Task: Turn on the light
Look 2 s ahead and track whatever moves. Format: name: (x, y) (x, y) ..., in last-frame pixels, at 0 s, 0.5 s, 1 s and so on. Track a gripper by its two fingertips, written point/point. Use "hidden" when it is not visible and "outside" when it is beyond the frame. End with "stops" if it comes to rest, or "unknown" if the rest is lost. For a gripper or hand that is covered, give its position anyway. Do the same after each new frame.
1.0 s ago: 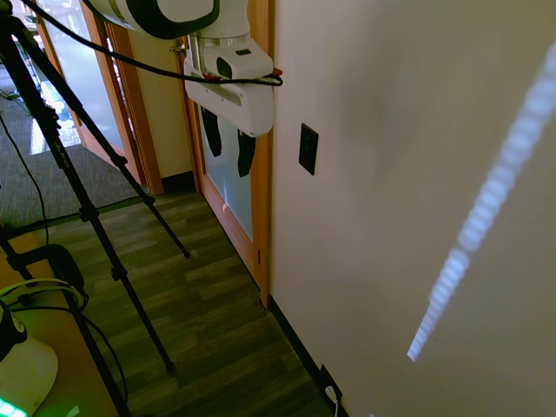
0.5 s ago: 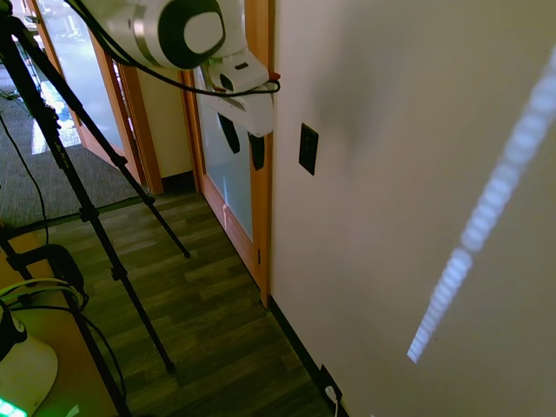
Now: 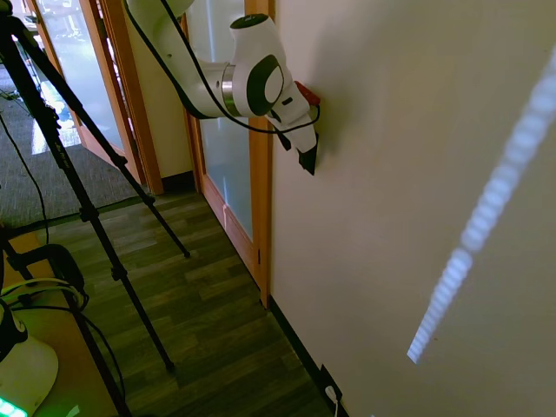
robot gripper: (288, 150)/(306, 169) (296, 151)/(311, 169) (297, 149)/(311, 166) (298, 143)/(312, 159) (299, 133)/(314, 148)

